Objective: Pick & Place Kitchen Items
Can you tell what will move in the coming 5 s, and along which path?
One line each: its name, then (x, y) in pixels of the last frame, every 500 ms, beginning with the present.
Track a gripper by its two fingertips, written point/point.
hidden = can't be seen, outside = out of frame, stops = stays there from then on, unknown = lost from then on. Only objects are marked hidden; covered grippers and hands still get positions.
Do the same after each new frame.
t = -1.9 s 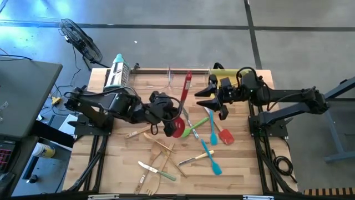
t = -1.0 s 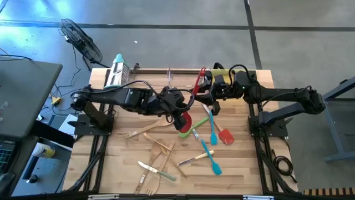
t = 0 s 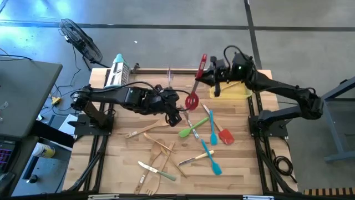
red slotted spoon: (197, 84) (202, 63) (190, 57) (183, 63) (181, 70) (187, 72) (194, 73) (196, 73) (195, 74) (192, 75) (190, 76)
robot's left gripper: (175, 100)/(180, 108) (170, 100)/(176, 108) (157, 86)/(162, 95) (147, 74)/(153, 82) (147, 72)/(152, 80) (147, 73)/(152, 81) (149, 73)/(155, 81) stops
robot's right gripper: (196, 77)/(196, 75) (201, 55)/(201, 54) (188, 48)/(189, 47) (181, 57)/(181, 56) (177, 65)/(177, 64) (189, 62)/(190, 61) (192, 68)/(192, 66) (193, 67)/(193, 66) (192, 72)/(192, 71) (188, 73)/(188, 72) (186, 73)/(186, 72)

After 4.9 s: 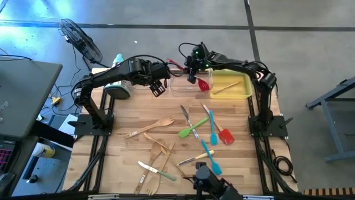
robot's left gripper: (150, 75)/(156, 82) (150, 75)/(156, 83) (150, 75)/(156, 83) (151, 75)/(156, 83) (150, 75)/(156, 83) (149, 76)/(155, 84) (148, 83)/(153, 91) (151, 107)/(157, 115) (153, 120)/(159, 128) (152, 126)/(156, 135) (158, 135)/(162, 144)
robot's right gripper: (186, 73)/(187, 72) (185, 73)/(186, 71) (185, 75)/(185, 74) (184, 77)/(184, 76) (184, 78)/(185, 75) (185, 74)/(186, 69) (190, 65)/(193, 59) (208, 77)/(210, 70) (221, 106)/(219, 100) (213, 115)/(212, 109) (203, 123)/(202, 117)

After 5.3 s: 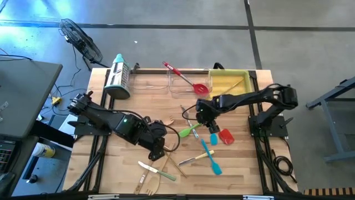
green silicone spoon: (192, 128) (192, 128) (193, 128) (193, 128) (194, 126) (198, 120) (197, 113) stops
silver table knife: (190, 122) (190, 122) (190, 123) (190, 122) (191, 120) (195, 117) stops
robot's left gripper: (158, 136)/(162, 145) (158, 135)/(162, 145) (158, 135)/(162, 145) (157, 136)/(162, 145) (159, 136)/(163, 145) (160, 133)/(164, 142) (165, 111)/(168, 121) (176, 102)/(179, 112) (180, 112)/(182, 122) (191, 109)/(192, 121) (199, 109)/(201, 122)
robot's right gripper: (204, 125)/(202, 120) (201, 126)/(199, 122) (199, 128)/(197, 124) (200, 127)/(200, 126) (203, 125)/(203, 124) (203, 118)/(203, 118) (201, 114)/(201, 113) (196, 116)/(196, 115) (196, 118)/(196, 117) (200, 120)/(199, 119) (201, 119)/(201, 118)

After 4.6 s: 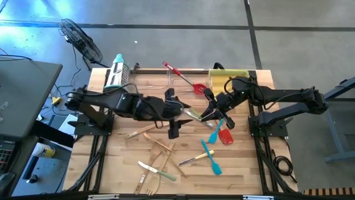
green silicone spoon: (197, 116) (198, 114) (199, 112) (199, 112) (197, 112) (191, 109) (176, 95) (160, 77) (150, 64) (148, 70) (148, 77)
robot's left gripper: (193, 108)/(194, 120) (200, 109)/(202, 122) (204, 107)/(205, 120) (204, 108)/(206, 119) (204, 114)/(204, 114) (201, 111)/(201, 112) (179, 93)/(179, 93) (156, 74)/(156, 74) (144, 63)/(144, 63) (148, 71)/(148, 71) (147, 77)/(147, 77)
robot's right gripper: (201, 120)/(200, 119) (201, 118)/(201, 117) (201, 118)/(201, 118) (201, 118)/(201, 117) (200, 117)/(198, 115) (204, 109)/(201, 98) (210, 100)/(210, 89) (212, 100)/(211, 90) (214, 96)/(215, 87) (216, 83)/(218, 74) (216, 80)/(219, 72)

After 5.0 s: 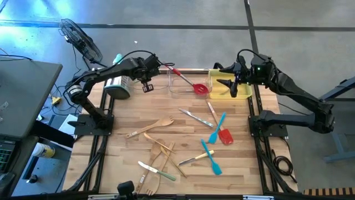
green silicone spoon: (148, 77) (149, 80) (150, 84) (150, 85) (151, 86) stops
robot's left gripper: (147, 77)/(147, 77) (147, 81)/(147, 81) (148, 85)/(148, 86) (150, 87)/(150, 88) (150, 87)/(151, 88) (150, 86)/(151, 88) (150, 84)/(150, 87) (153, 80)/(154, 83) (159, 93)/(160, 96) (157, 114)/(158, 117) (153, 123)/(153, 126)
robot's right gripper: (216, 80)/(219, 72) (213, 83)/(214, 75) (212, 83)/(213, 75) (212, 82)/(213, 74) (212, 82)/(213, 74) (212, 82)/(213, 74) (212, 82)/(213, 74) (212, 82)/(213, 74) (212, 83)/(213, 75) (210, 87)/(211, 79) (211, 92)/(209, 84)

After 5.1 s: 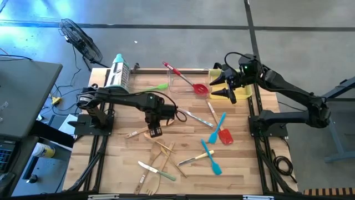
robot's left gripper: (153, 123)/(153, 126) (152, 125)/(153, 128) (147, 129)/(147, 131) (142, 128)/(143, 131) (138, 129)/(138, 131) (136, 132)/(137, 135) (135, 133)/(136, 136) (135, 132)/(136, 134) (135, 133)/(136, 136) stops

